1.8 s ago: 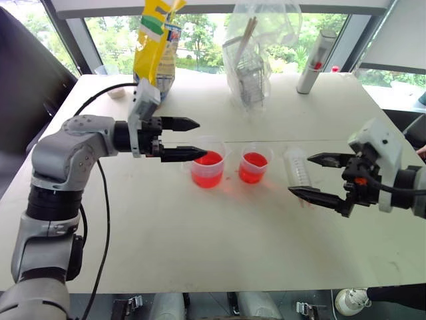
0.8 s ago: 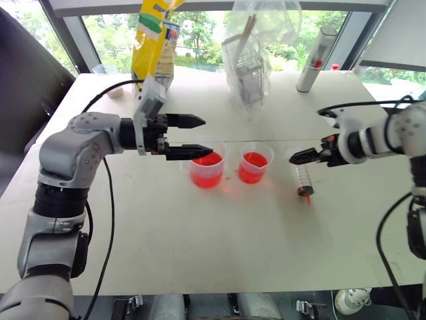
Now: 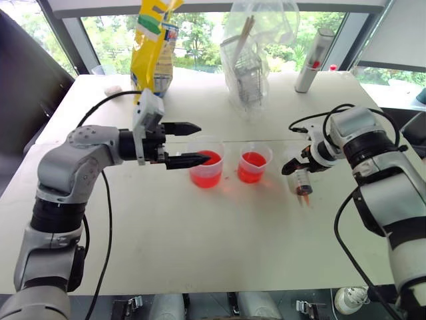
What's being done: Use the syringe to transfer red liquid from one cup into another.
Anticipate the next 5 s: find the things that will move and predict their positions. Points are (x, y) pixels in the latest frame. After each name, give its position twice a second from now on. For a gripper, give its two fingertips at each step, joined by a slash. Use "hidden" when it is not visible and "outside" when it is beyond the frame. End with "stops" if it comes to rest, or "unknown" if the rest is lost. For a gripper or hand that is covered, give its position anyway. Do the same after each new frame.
clear plastic syringe: (300, 171) (304, 168) (292, 97) (236, 71) (204, 114) (202, 138) (202, 139) (202, 139) (202, 138) stops
left gripper: (202, 129)/(211, 158) (202, 126)/(212, 155) (204, 103)/(213, 133) (192, 80)/(201, 110) (185, 76)/(194, 105) (194, 80)/(204, 108) (197, 100)/(205, 122) (199, 109)/(204, 118) (199, 107)/(204, 113) (197, 102)/(203, 109) (196, 98)/(202, 105)
right gripper: (282, 173)/(308, 167) (289, 169)/(307, 163) (276, 103)/(292, 93) (219, 80)/(237, 69) (189, 120)/(208, 110) (191, 143)/(207, 134) stops

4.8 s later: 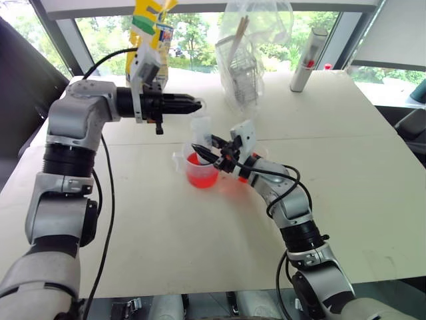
clear plastic syringe: (202, 135) (201, 135) (200, 136) (197, 135) (232, 88) (266, 83) (258, 116) (255, 117) (255, 119) stops
left gripper: (196, 99)/(202, 106) (196, 97)/(202, 104) (196, 89)/(202, 104) (184, 70)/(196, 96) (187, 78)/(200, 100) (210, 75)/(222, 97) (247, 53)/(258, 81) (258, 64)/(267, 84) (255, 74)/(262, 80) (258, 78)/(264, 85) (259, 82)/(264, 88)
right gripper: (192, 144)/(208, 134) (192, 145)/(208, 134) (191, 147)/(207, 136) (188, 147)/(204, 135) (217, 97)/(237, 87) (248, 95)/(269, 87) (243, 124)/(262, 116) stops

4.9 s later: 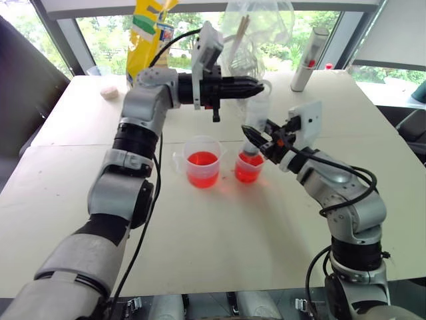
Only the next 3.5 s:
clear plastic syringe: (256, 121) (256, 123) (258, 124) (256, 115) (255, 118) (283, 72) (297, 128) (306, 173)
left gripper: (259, 81)/(264, 87) (258, 84)/(263, 91) (258, 85)/(264, 91) (250, 69)/(257, 86) (227, 58)/(238, 81) (216, 100)/(226, 124) (222, 111)/(232, 135) (224, 119)/(234, 143)
right gripper: (242, 125)/(261, 118) (242, 127)/(261, 118) (244, 127)/(262, 118) (241, 119)/(261, 111) (240, 121)/(260, 114) (266, 79)/(288, 69) (283, 128)/(299, 121) (291, 169)/(314, 163)

